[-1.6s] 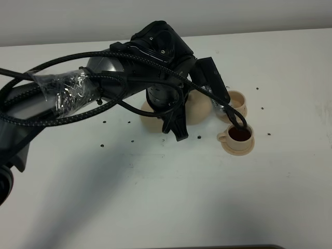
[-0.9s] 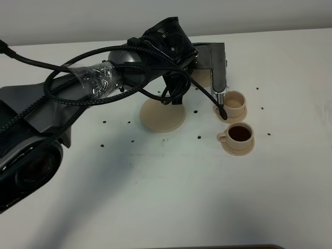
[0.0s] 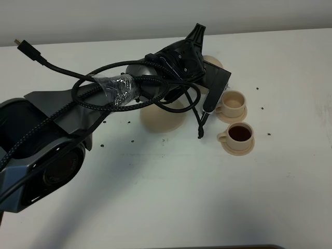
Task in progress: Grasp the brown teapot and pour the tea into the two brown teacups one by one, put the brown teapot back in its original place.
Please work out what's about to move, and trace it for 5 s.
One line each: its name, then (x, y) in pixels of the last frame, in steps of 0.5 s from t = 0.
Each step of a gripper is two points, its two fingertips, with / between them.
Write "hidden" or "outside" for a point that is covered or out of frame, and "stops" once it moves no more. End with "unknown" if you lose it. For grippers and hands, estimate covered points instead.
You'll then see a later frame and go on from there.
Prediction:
brown teapot: (207, 74) (211, 74) (216, 75) (216, 71) (221, 68) (222, 67) (223, 67) (226, 66) (227, 66) stops
black robot gripper: (189, 64)/(187, 70) (195, 62)/(192, 67) (201, 60)/(197, 65) (203, 54)/(199, 59) (210, 51)/(205, 55) (212, 49)/(207, 53) (214, 48)/(209, 52) (218, 46)/(213, 49) (220, 46)/(215, 49) (223, 46)/(217, 49) (224, 46)/(219, 49)

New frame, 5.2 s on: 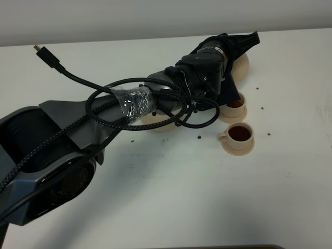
brown teapot: (230, 67) (230, 66) (232, 66) (233, 65) (235, 65) (237, 64) stops
black robot gripper: (225, 46)/(219, 49) (226, 45)/(221, 47) (228, 44)/(222, 46) (230, 43)/(225, 45) (233, 42)/(228, 44) (236, 42)/(230, 43) (238, 42)/(232, 42) (240, 41)/(235, 41) (243, 40)/(237, 40) (245, 40)/(239, 39) (242, 42)/(237, 41)

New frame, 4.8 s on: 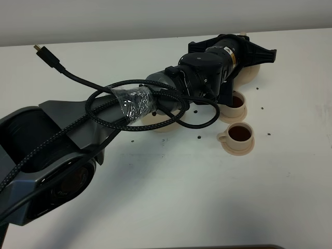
brown teapot: (241, 65) (234, 69) (228, 72) (219, 64) (201, 86) (200, 103) (202, 111) (166, 96) (162, 101) (160, 106) (158, 105)
black robot gripper: (246, 40)/(240, 39) (235, 45)/(229, 46) (224, 50)/(218, 52) (205, 49)/(201, 54) (179, 86)/(180, 92) (176, 110)/(179, 115) (179, 122)/(183, 126) (149, 112)/(155, 114) (148, 120)/(154, 121) (148, 124)/(154, 126) (146, 124)/(152, 125)

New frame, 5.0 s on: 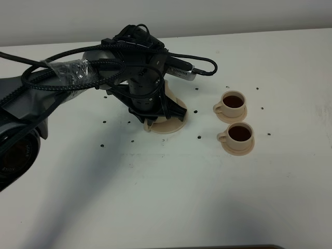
black robot gripper: (146, 123)/(151, 125) (147, 122)/(154, 124) (143, 120)/(153, 124) (132, 119)/(148, 126) (121, 119)/(142, 128) (100, 134)/(124, 145) (51, 172)/(74, 180) (9, 213)/(28, 220) (0, 245)/(7, 248) (0, 248)/(0, 248) outside

